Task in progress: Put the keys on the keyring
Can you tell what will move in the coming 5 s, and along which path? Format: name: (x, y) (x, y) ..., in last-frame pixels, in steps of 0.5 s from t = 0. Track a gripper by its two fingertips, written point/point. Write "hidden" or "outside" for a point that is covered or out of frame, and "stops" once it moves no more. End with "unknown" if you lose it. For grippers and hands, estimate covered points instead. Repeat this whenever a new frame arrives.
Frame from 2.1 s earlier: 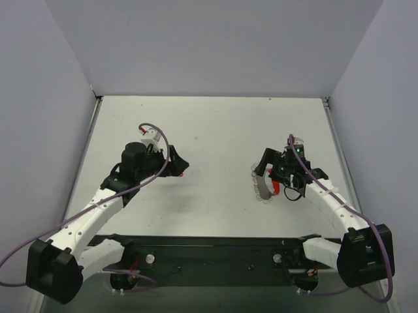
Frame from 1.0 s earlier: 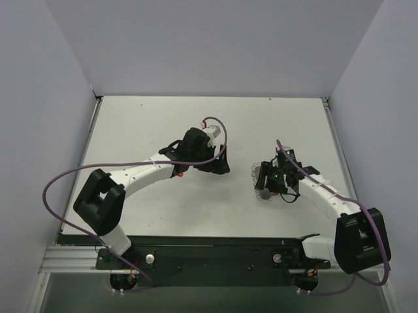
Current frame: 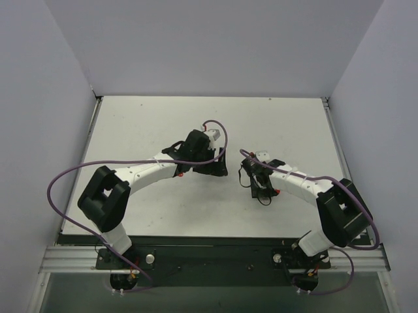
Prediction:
metal keyring holder with red handle: (265, 183) (265, 183) (264, 183) (260, 184) (244, 187) (239, 197) (235, 192) (226, 186) (222, 182) (226, 183) (226, 181)
robot's left gripper: (209, 171)/(227, 174) (208, 172)/(226, 174) (205, 174)/(222, 177) (198, 171)/(216, 174) (198, 154)/(213, 165) (210, 163)/(216, 180) (218, 163)/(219, 180) (225, 164)/(222, 179) (228, 166)/(226, 175) (229, 164)/(227, 173) (228, 166)/(227, 168)
robot's right gripper: (259, 196)/(264, 196) (256, 197)/(262, 196) (259, 197)/(259, 197) (254, 192)/(254, 192) (243, 181)/(243, 181) (234, 185)/(234, 185) (232, 179)/(232, 179) (230, 171)/(230, 171) stops

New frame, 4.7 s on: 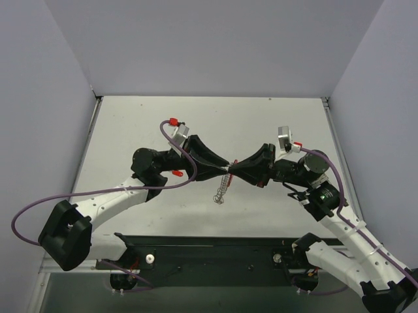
metal keyring holder with red handle: (225, 182) (227, 181) (226, 175) (220, 174) (219, 181) (219, 184) (220, 183) (221, 180) (221, 178) stops
robot's left gripper: (228, 164)/(227, 172) (228, 166)/(228, 166) (226, 161)/(226, 161) (218, 160)/(218, 160) (217, 165)/(217, 165) (218, 168)/(218, 168) (219, 170)/(219, 170) (219, 167)/(220, 171) (213, 153)/(218, 172) (207, 149)/(208, 167) (212, 156)/(211, 168)
robot's right gripper: (229, 168)/(229, 168) (230, 168)/(230, 168) (230, 175)/(232, 160) (228, 170)/(228, 159) (223, 170)/(223, 165) (220, 169)/(221, 167) (219, 171)/(219, 169) (220, 170)/(220, 170) (222, 166)/(222, 166) (221, 163)/(221, 163) (219, 163)/(219, 163)

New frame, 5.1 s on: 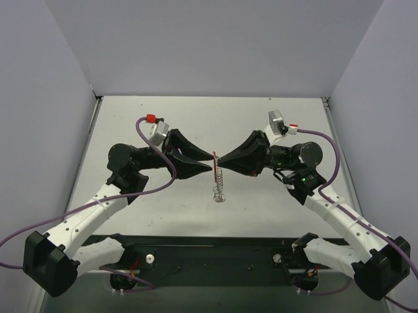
metal keyring holder with red handle: (217, 177) (213, 179) (211, 179) (214, 174) (217, 173) (217, 179) (219, 181) (220, 183) (219, 187) (221, 183) (221, 180)
robot's left gripper: (212, 157)/(211, 168) (215, 158)/(213, 168) (218, 157)/(218, 160) (221, 156)/(221, 156) (221, 153)/(221, 153) (210, 136)/(220, 157) (213, 158)/(207, 181) (218, 163)/(216, 175) (222, 162)/(222, 169) (219, 159)/(219, 166) (218, 159)/(219, 165)

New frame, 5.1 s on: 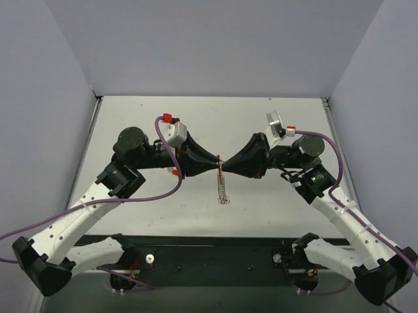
robot's right gripper: (222, 167)/(222, 167) (222, 167)/(222, 167) (222, 167)/(222, 167) (222, 167)/(222, 166) (224, 168)/(224, 160) (224, 163)/(224, 163) (224, 165)/(224, 165) (223, 167)/(223, 167) (223, 167)/(223, 167) (227, 169)/(229, 157) (231, 163)/(236, 147)

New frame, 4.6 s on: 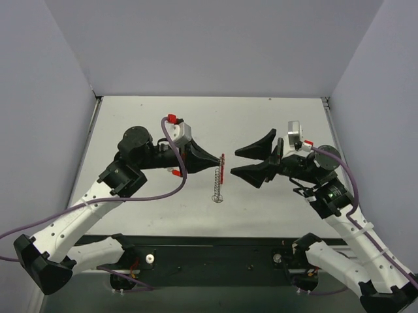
metal keyring holder with red handle: (219, 178) (218, 179) (216, 179) (218, 183) (225, 192) (215, 180) (183, 162) (134, 151) (140, 152) (135, 153) (135, 154)
robot's left gripper: (219, 162)/(219, 162) (217, 160)/(217, 160) (219, 164)/(219, 164) (217, 170)/(217, 170) (225, 184)/(225, 184) (221, 175)/(221, 175) (185, 143)/(185, 143) (127, 141)/(127, 141) (126, 140)/(126, 140) stops
robot's right gripper: (232, 167)/(235, 152) (227, 164)/(232, 148) (220, 165)/(221, 157) (234, 165)/(240, 144) (234, 162)/(243, 141) (227, 158)/(238, 140) (221, 146)/(237, 135) (196, 153)/(210, 146) (173, 167)/(183, 162) (169, 170)/(175, 166) (172, 171)/(173, 170)

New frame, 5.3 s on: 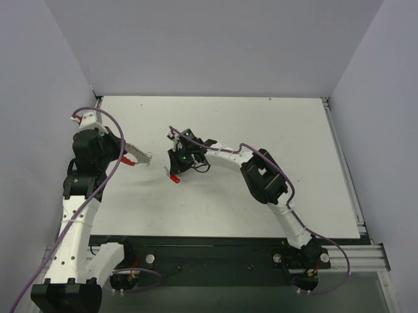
metal keyring holder with red handle: (135, 153) (135, 153) (142, 155) (155, 155) (182, 170) (204, 176) (206, 176) (206, 173) (210, 172) (207, 169) (211, 174)
key with red tag: (172, 176) (185, 182) (196, 182) (201, 173) (209, 166) (215, 169) (217, 168) (216, 165) (216, 161) (215, 161) (214, 165)
robot's left gripper: (123, 140)/(123, 140) (123, 140)/(123, 140) (130, 142)/(130, 142) (143, 140)/(143, 140) (174, 151)/(174, 151) (203, 164)/(203, 164) (207, 164)/(207, 164) (204, 156)/(204, 156) (209, 159)/(209, 159) (207, 154)/(207, 154) (208, 155)/(208, 155)
robot's right gripper: (171, 173)/(171, 173) (184, 175)/(184, 175) (198, 177)/(198, 177) (203, 166)/(203, 166) (211, 158)/(211, 158) (216, 162)/(216, 162) (219, 162)/(219, 162) (218, 158)/(218, 158) (217, 154)/(217, 154) (217, 153)/(217, 153) (214, 158)/(214, 158)

